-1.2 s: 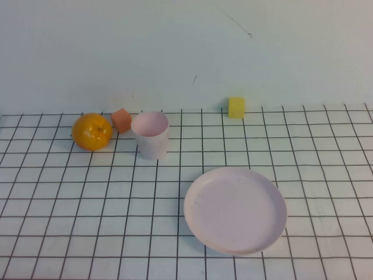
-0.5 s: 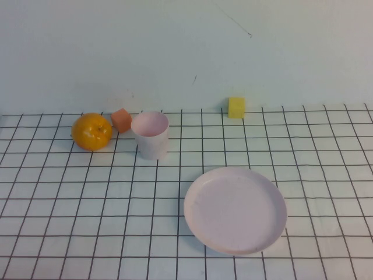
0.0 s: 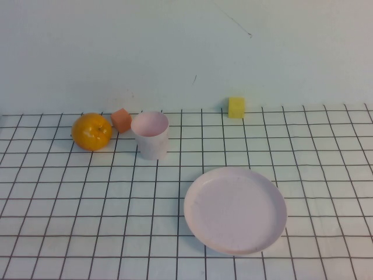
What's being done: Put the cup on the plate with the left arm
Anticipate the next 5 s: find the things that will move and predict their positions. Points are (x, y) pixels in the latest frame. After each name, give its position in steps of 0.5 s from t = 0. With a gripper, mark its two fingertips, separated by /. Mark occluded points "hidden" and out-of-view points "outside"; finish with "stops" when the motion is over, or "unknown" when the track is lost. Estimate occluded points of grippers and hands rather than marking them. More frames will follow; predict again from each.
pink cup: (150, 135) (150, 135) (150, 135) (150, 135) (150, 135) (150, 135) (153, 139) (202, 158) (231, 176) (230, 192) (234, 204)
robot's left gripper: outside outside outside (32, 58)/(38, 58) (99, 86)/(119, 87) (126, 116)/(145, 119) (141, 134)/(142, 134) (196, 142)/(197, 142) (218, 161)/(218, 162) (222, 188)/(222, 188) (210, 179)/(228, 192)

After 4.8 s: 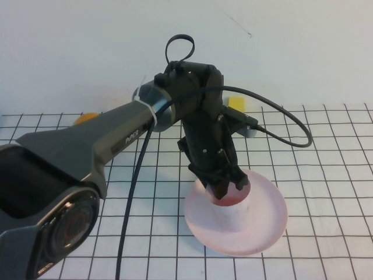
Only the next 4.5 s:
pink cup: (229, 202) (241, 205) stops
robot's left gripper: (214, 190)/(221, 195) (193, 140)/(208, 152) (126, 19)/(127, 19) (145, 32)/(145, 32) (175, 140)/(175, 140) outside outside outside outside outside

